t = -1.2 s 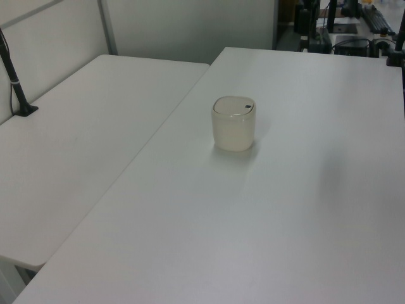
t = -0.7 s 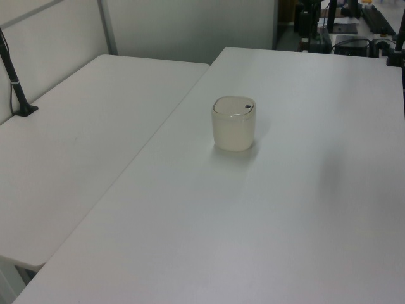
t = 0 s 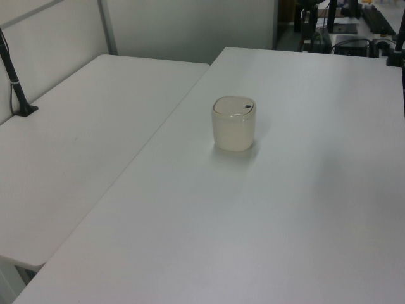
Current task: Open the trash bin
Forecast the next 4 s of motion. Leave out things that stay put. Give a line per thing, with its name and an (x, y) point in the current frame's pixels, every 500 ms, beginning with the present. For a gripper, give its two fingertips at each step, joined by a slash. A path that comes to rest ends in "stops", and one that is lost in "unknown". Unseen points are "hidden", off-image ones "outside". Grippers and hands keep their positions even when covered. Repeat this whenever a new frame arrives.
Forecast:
cream trash bin lid: (233, 106) (233, 106) (233, 106) (233, 106) (232, 105) (223, 94) (219, 89) stops
gripper: (309, 47)/(308, 51) (282, 55)/(282, 55) (251, 84)/(251, 84) (246, 103)/(246, 103) (245, 107)/(245, 107) (250, 88)/(250, 88) (285, 53)/(284, 53) (300, 44)/(300, 45) (303, 38)/(298, 46)

